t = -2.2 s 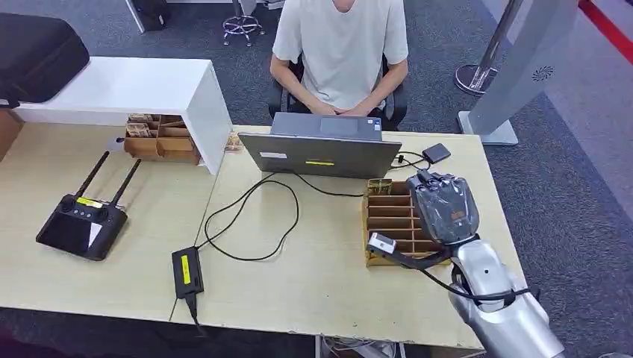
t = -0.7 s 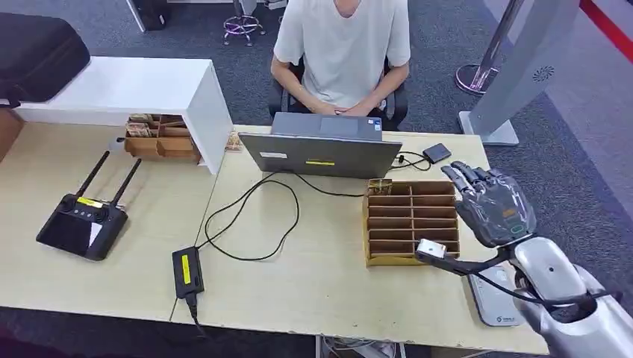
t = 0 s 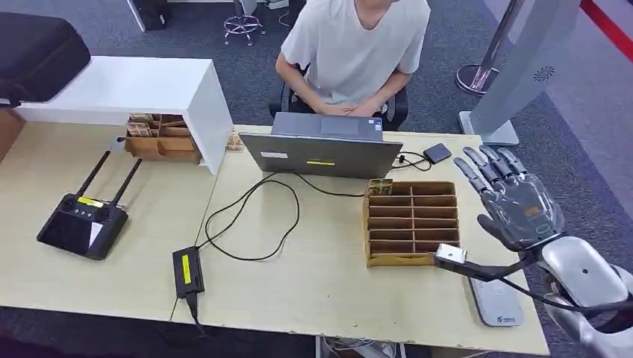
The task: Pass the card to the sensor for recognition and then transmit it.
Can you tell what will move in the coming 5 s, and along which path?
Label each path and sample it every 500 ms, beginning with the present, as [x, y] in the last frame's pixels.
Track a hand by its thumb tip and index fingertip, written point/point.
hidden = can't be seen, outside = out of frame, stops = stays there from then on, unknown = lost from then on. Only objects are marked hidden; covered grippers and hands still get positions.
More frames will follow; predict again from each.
robot hand: [480, 217]/[455, 159] [552, 267]/[507, 203] [526, 296]/[479, 232] [497, 330]/[452, 268] [483, 332]/[444, 271] [469, 333]/[437, 274] [427, 313]/[406, 262] [400, 296]/[384, 249] [401, 282]/[385, 235] [412, 271]/[397, 223] [422, 263]/[407, 216]
human hand on the left: [351, 106]/[350, 115] [358, 107]/[356, 116] [357, 106]/[354, 115] [354, 105]/[351, 115] [351, 107]/[349, 116] [348, 109]/[347, 117] [346, 110]/[346, 117] [345, 111]/[345, 118] [339, 112]/[340, 118] stops

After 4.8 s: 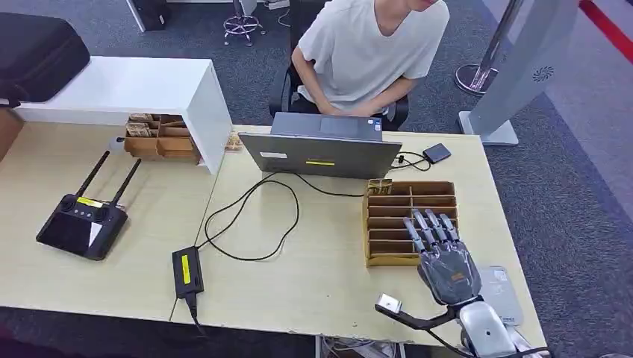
robot hand: [419, 266]/[405, 219] [426, 257]/[411, 212] [429, 230]/[411, 191] [426, 197]/[409, 172] [425, 193]/[411, 176] [429, 187]/[409, 162] [433, 181]/[406, 148] [445, 185]/[409, 146] [461, 194]/[416, 151] [476, 203]/[423, 157] [483, 206]/[426, 159]
human hand on the left: [339, 112]/[337, 119] [340, 112]/[338, 119] [338, 112]/[337, 119] [336, 113]/[336, 120] [350, 122]/[352, 131] [376, 146]/[383, 158] [402, 170]/[415, 186] [413, 178]/[426, 194] [413, 177]/[425, 190] [413, 176]/[424, 187] [403, 150]/[409, 160]

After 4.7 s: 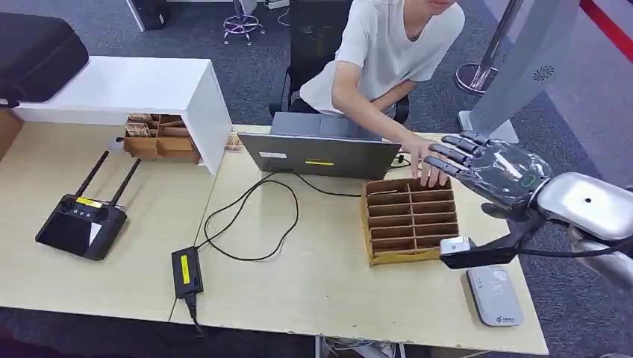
robot hand: [483, 207]/[425, 159] [484, 206]/[426, 159] [485, 206]/[426, 158] [481, 257]/[430, 206] [477, 309]/[434, 253] [478, 332]/[436, 275] [466, 330]/[425, 276] [435, 317]/[400, 270] [419, 313]/[388, 266] [404, 308]/[376, 262] [395, 301]/[367, 253]
human hand on the left: [413, 175]/[423, 185] [397, 133]/[400, 143] [380, 91]/[376, 101] [365, 100]/[360, 108] [351, 108]/[345, 116] [347, 112]/[340, 119] stops

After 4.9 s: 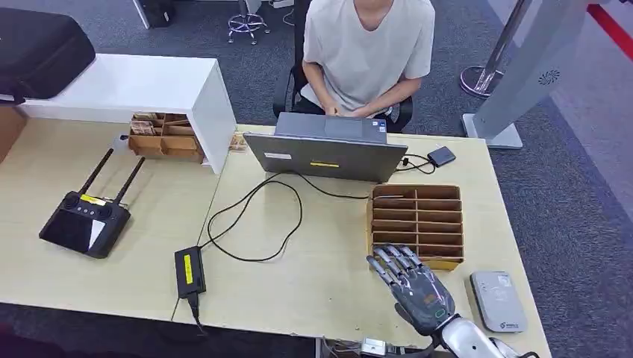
robot hand: [397, 305]/[368, 257] [391, 285]/[364, 238] [385, 265]/[359, 219] [387, 247]/[364, 204] [396, 242]/[376, 200] [406, 248]/[387, 204] [412, 251]/[393, 205] [417, 253]/[398, 205] [422, 254]/[402, 206] [424, 256]/[405, 207] [430, 264]/[411, 214]

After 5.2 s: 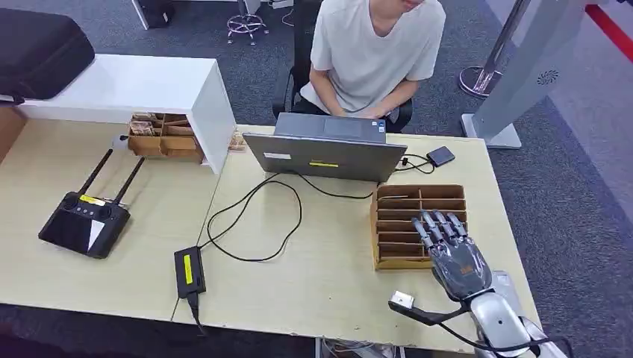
small tan card: hidden hidden hidden [447, 257] [448, 256] [455, 252] [458, 250] [460, 224] [464, 194] [460, 150] [421, 114]
robot hand: [433, 268]/[413, 219] [437, 270]/[418, 222] [451, 271]/[434, 222] [458, 270]/[443, 226] [458, 261]/[450, 242] [459, 260]/[452, 243] [460, 259]/[454, 243] [465, 232]/[459, 218] [471, 202]/[465, 187] [468, 157]/[462, 142] [428, 121]/[420, 105]
human hand on the left: [351, 115]/[349, 122] [351, 115]/[349, 122] [351, 115]/[349, 122] [351, 115]/[349, 122] [351, 115]/[349, 122] [351, 115]/[349, 122] [351, 115]/[349, 122] [353, 114]/[352, 121] [375, 108]/[373, 121] [419, 110]/[420, 134] [419, 107]/[416, 120]

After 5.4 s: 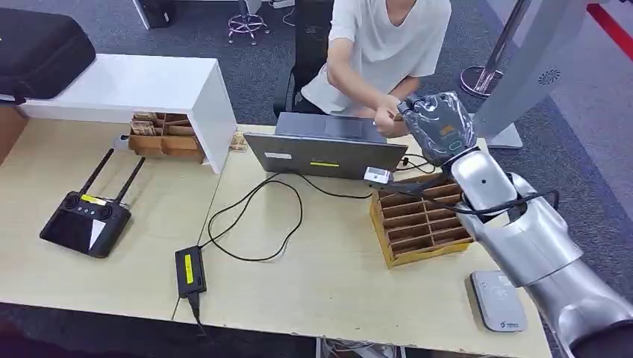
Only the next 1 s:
robot hand: [408, 123]/[400, 108] [407, 126]/[392, 99] [407, 129]/[384, 90]
human hand on the left: [399, 112]/[394, 124] [346, 102]/[337, 118] [293, 93]/[281, 112]

